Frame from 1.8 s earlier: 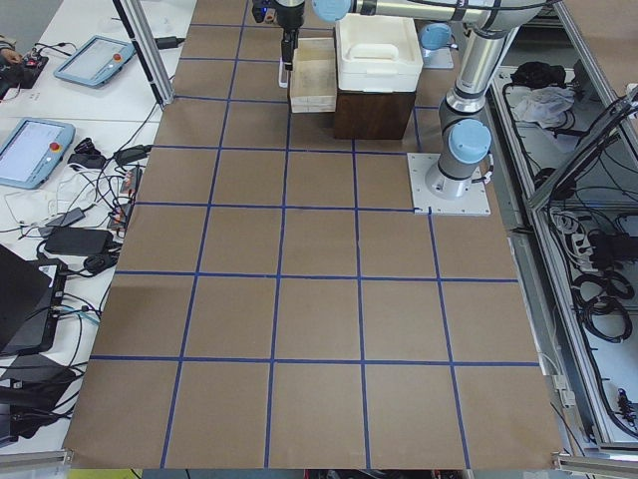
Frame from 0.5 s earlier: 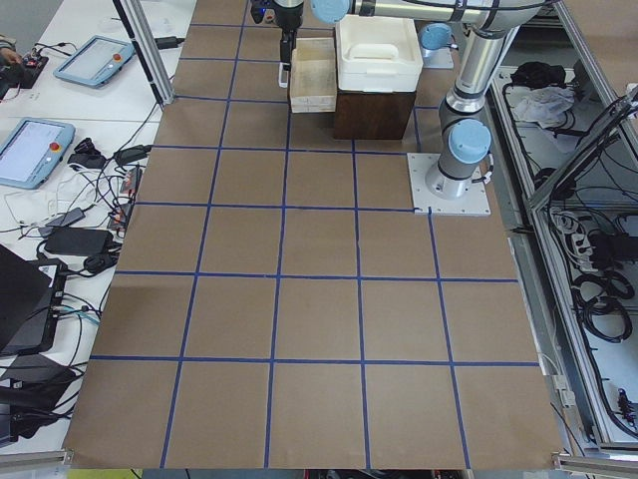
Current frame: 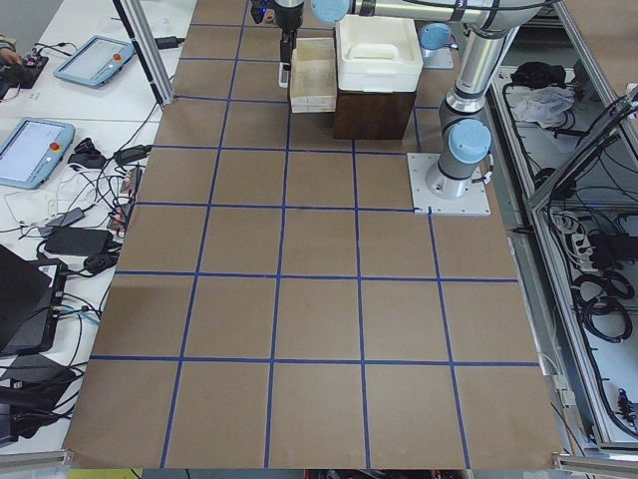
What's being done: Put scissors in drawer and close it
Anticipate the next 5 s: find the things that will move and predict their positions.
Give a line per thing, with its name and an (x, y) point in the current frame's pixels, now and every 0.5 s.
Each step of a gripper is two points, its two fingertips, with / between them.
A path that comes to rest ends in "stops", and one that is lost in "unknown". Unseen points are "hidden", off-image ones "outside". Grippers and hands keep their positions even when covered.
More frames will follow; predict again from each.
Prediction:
robot's right gripper: outside outside outside outside outside outside (283, 3)/(265, 1) (283, 6)/(265, 5) (282, 9)/(265, 8) (282, 12)/(266, 11) (279, 12)/(270, 11)

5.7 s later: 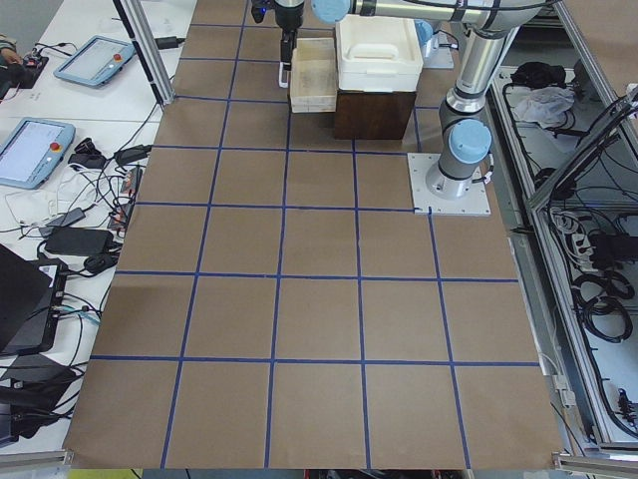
orange-handled scissors: hidden hidden hidden hidden (308, 59) (308, 69) (309, 73) (310, 82) stops
robot's left gripper: (288, 71)/(292, 50) (288, 71)/(292, 50) (288, 71)/(292, 51) (288, 71)/(292, 51) (288, 71)/(292, 51) (288, 71)/(292, 51) (288, 71)/(292, 51) (287, 72)/(292, 51) (286, 73)/(290, 53) (270, 81)/(273, 60) (252, 72)/(254, 53)
robot's right gripper: (278, 0)/outside outside (297, 10)/(289, 10) (312, 34)/(304, 34) (316, 54)/(308, 55) (316, 65)/(308, 65) (317, 67)/(309, 68) (321, 64)/(300, 64) (312, 44)/(290, 37) (299, 11)/outside outside

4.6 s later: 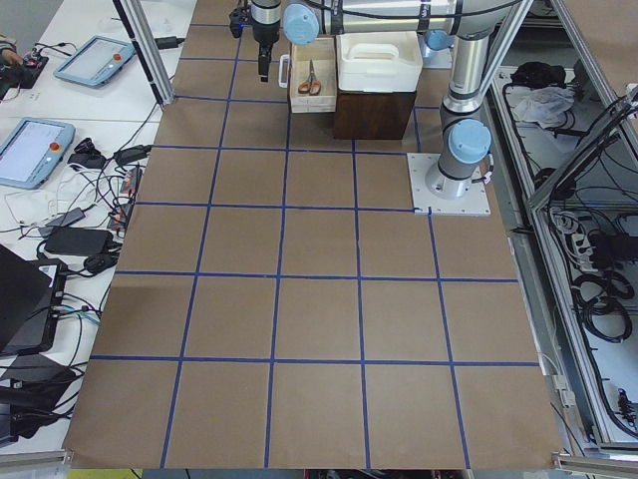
orange-handled scissors: (310, 82) (310, 82) (310, 82) (310, 82) (310, 82) (310, 82) (314, 82) (322, 82) (329, 82) hidden hidden
wooden drawer with white handle: (312, 75) (312, 75) (312, 75) (312, 75) (312, 75) (312, 75) (316, 75) (324, 75) (332, 75) (341, 75) (351, 75)
robot's left gripper: (265, 82)/(268, 62) (248, 69)/(250, 51) (248, 77)/(247, 60) (254, 89)/(253, 73) (261, 93)/(262, 77) (271, 96)/(272, 81) (279, 92)/(281, 77) (289, 90)/(291, 75) (299, 90)/(300, 75) (309, 89)/(310, 75) (319, 89)/(320, 74)
robot's right gripper: (297, 3)/outside outside outside outside outside stops

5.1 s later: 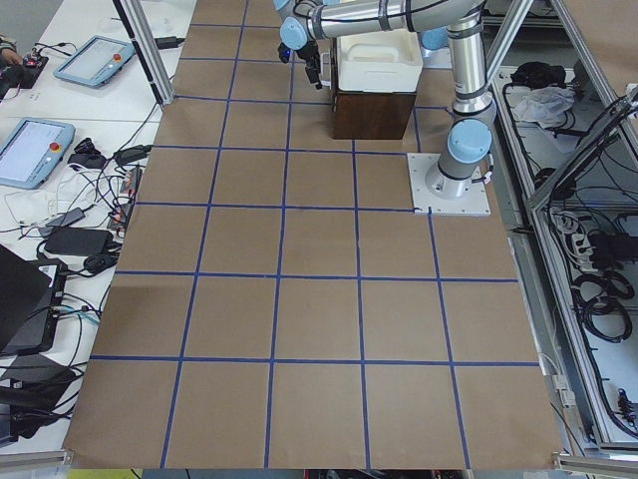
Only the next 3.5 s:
robot's left gripper: (320, 89)/(321, 74) (315, 86)/(316, 71) (289, 66)/(292, 49) (282, 56)/(285, 37) (294, 70)/(295, 51) stops

